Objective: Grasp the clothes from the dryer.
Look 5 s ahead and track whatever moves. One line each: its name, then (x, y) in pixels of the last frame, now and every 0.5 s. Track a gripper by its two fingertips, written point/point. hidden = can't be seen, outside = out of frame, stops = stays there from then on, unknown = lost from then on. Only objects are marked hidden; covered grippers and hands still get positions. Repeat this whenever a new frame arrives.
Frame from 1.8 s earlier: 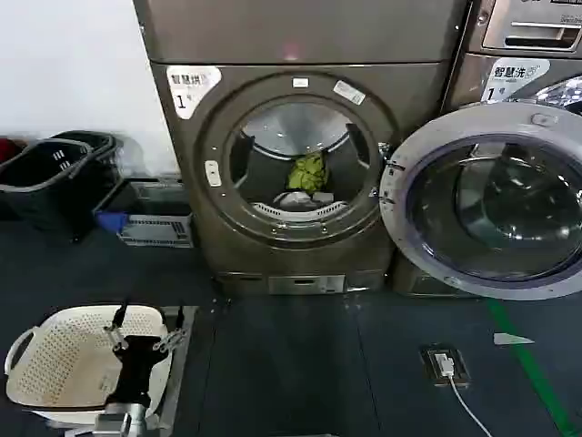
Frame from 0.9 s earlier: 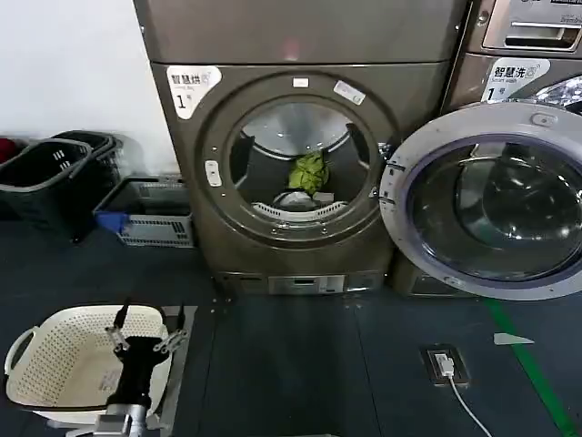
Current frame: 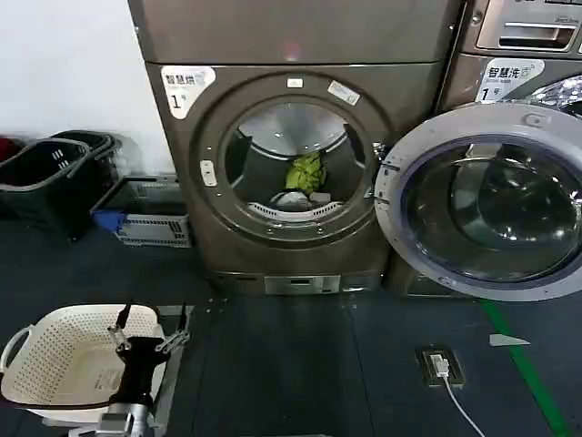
grey cloth: (296, 202) (290, 203) (283, 203) (277, 203) (272, 203) (268, 203) (262, 203) (256, 204) (253, 204) stops

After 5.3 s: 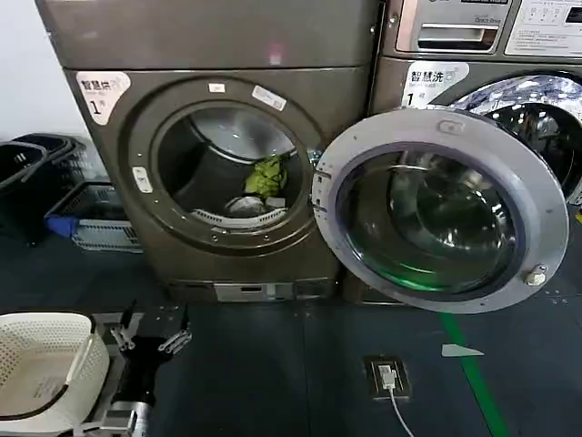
grey cloth: (251, 208) (250, 211) (252, 217) (250, 221) (249, 227) (248, 233) (248, 239) (247, 244) (246, 251) (245, 259) (244, 266)

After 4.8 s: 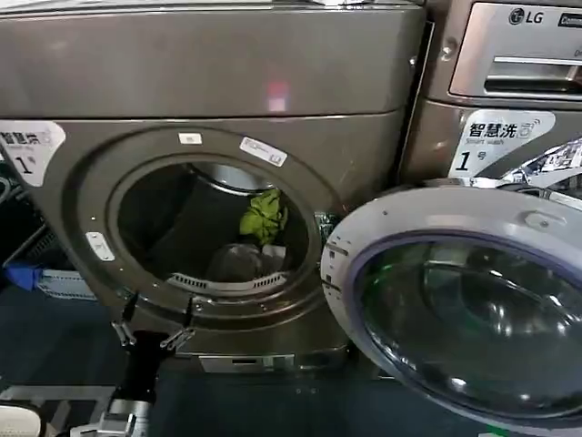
grey cloth: (245, 263) (243, 270) (243, 275) (243, 277) (243, 277) (242, 283) stops
black two-finger gripper: (138, 290)/(191, 296) (139, 289)/(193, 296) (140, 288)/(194, 296) (140, 287)/(195, 294) (140, 287)/(195, 295) (141, 288)/(195, 296) (140, 283)/(197, 292) (147, 270)/(202, 278) (166, 254)/(215, 261) (188, 234)/(232, 242) (214, 216)/(252, 226)

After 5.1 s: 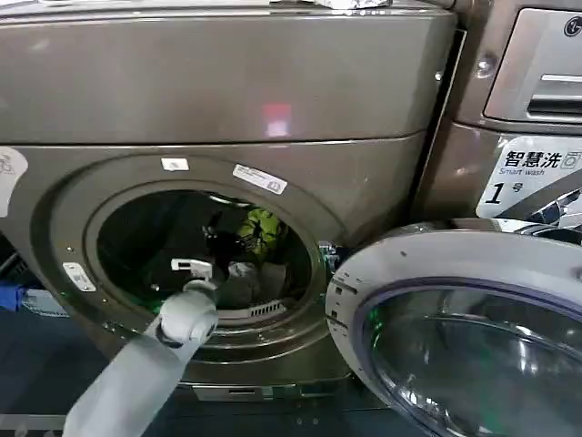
grey cloth: (242, 284) (242, 284) (242, 284) (242, 284) (242, 284) (243, 283) (244, 282) (245, 281) (246, 277) (248, 276) (253, 271)
black two-finger gripper: (219, 212)/(256, 223) (233, 211)/(257, 238) (253, 218)/(257, 254) (250, 243)/(251, 281) (238, 259)/(240, 296) (233, 268)/(236, 299) (234, 274)/(237, 295) (236, 279)/(238, 290) (238, 278)/(240, 285) (242, 274)/(244, 281) (255, 258)/(258, 264)

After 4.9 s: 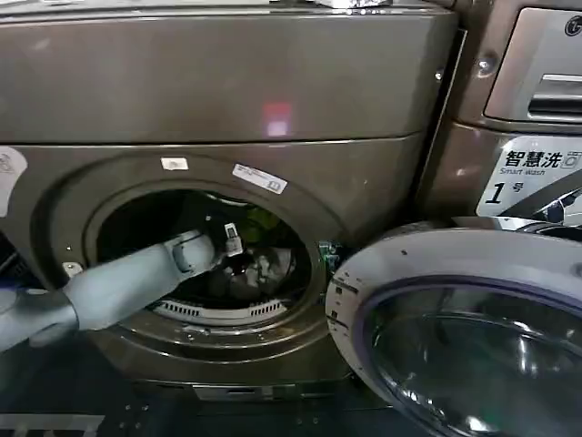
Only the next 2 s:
grey cloth: (252, 273) (254, 262) (250, 250) (236, 246) (228, 246)
black two-finger gripper: (253, 265)/(256, 270) (258, 233)/(261, 238) (245, 210)/(250, 214) (220, 197)/(225, 200) (200, 195)/(206, 197)

